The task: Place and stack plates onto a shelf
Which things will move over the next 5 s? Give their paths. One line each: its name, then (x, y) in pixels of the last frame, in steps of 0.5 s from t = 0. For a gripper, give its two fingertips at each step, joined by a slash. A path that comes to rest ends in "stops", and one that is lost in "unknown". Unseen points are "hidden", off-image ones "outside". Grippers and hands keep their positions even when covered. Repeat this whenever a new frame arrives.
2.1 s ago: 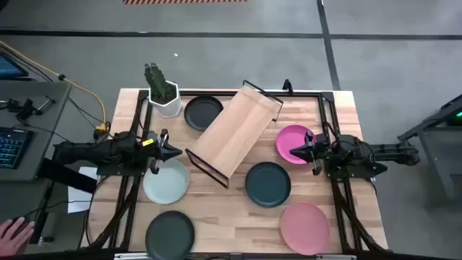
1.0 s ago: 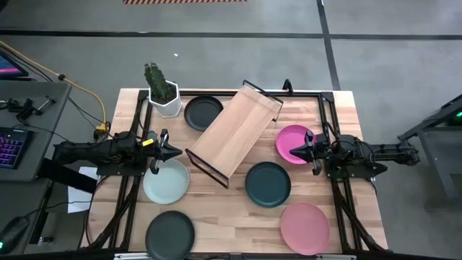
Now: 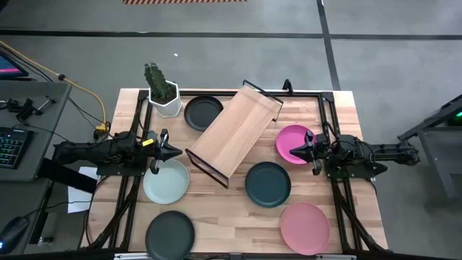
robot's right gripper: (290, 152)/(290, 152) (290, 152)/(290, 152) (290, 152)/(290, 152) (290, 152)/(290, 152) (290, 152)/(290, 152) (290, 152)/(290, 152) (290, 152)/(290, 152) (290, 152)/(290, 152) (290, 152)/(290, 152) (292, 146)/(292, 146) (317, 113)/(316, 113)

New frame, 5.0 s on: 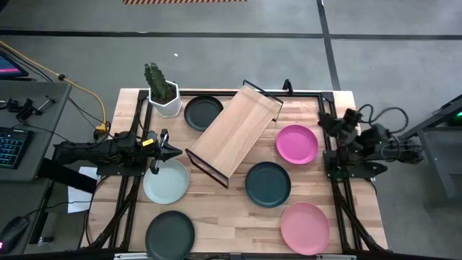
dark teal plate: (268, 184) (268, 184) (268, 184) (268, 184) (268, 185) (269, 189) (274, 189) (265, 144) (255, 100) (253, 105) (253, 105)
robot's right gripper: (317, 113)/(316, 113) (288, 168)/(292, 166) (286, 182)/(294, 181) (281, 185)/(289, 183) (284, 184)/(288, 183) (287, 183)/(287, 183) (293, 183)/(293, 183) (279, 108)/(279, 108) (273, 109)/(273, 109) stops

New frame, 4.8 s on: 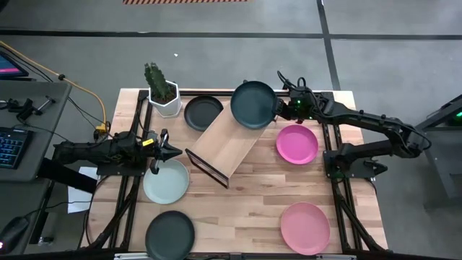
robot's right gripper: (272, 111)/(272, 111) (271, 112)/(271, 112) (270, 112)/(272, 113) (271, 107)/(274, 109) (275, 97)/(278, 99) (284, 96)/(287, 96) (279, 114)/(281, 113) (276, 133)/(277, 131) (277, 147)/(277, 145) (270, 153)/(270, 152) (258, 137)/(258, 137)

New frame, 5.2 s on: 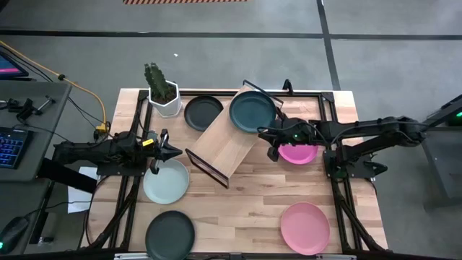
magenta plate: (297, 144) (297, 144) (297, 144) (297, 144) (297, 144) (297, 144) (297, 144) (297, 144) (297, 144) (301, 144) (294, 156)
robot's right gripper: (259, 136)/(259, 136) (256, 138)/(256, 138) (256, 131)/(256, 131) (262, 133)/(262, 133) (287, 156)/(287, 156) (294, 161)/(294, 160) (294, 168)/(299, 161) (292, 164)/(297, 157) (293, 165)/(297, 158) (296, 165)/(296, 165) (293, 168)/(293, 168)

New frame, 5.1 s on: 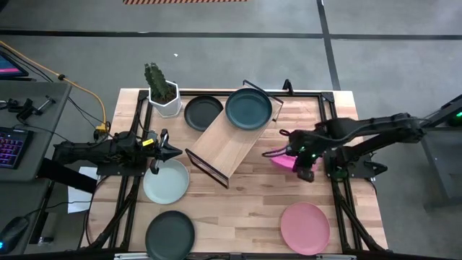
magenta plate: (293, 159) (265, 140) (241, 142) (225, 145) stops
robot's right gripper: (293, 171)/(293, 171) (281, 151)/(281, 151) (239, 164)/(239, 164) (233, 158)/(233, 158) (227, 163)/(227, 163) (239, 163)/(239, 163) (242, 172)/(242, 172) (239, 167)/(239, 167) (235, 164)/(235, 164) (263, 146)/(263, 146) (268, 143)/(268, 143)

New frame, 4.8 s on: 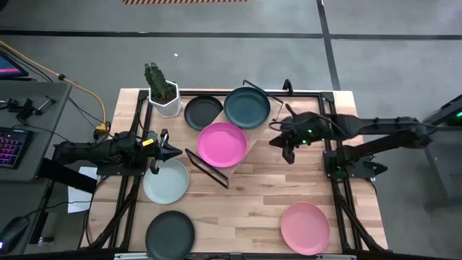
pale blue plate: (166, 181) (166, 181) (166, 181) (166, 181) (166, 181) (166, 181) (166, 181) (166, 181) (165, 180) (166, 176) (153, 194)
robot's left gripper: (182, 153)/(182, 153) (174, 130)/(174, 130) (152, 106)/(152, 106) (178, 111)/(178, 113) (171, 148)/(173, 152) (162, 173)/(166, 176) (162, 200)/(166, 206) (163, 199)/(166, 206) (164, 197)/(167, 204) (165, 197)/(166, 197) (150, 206)/(150, 206)
robot's right gripper: (270, 144)/(270, 144) (267, 140)/(267, 140) (267, 138)/(267, 138) (266, 134)/(266, 134) stops

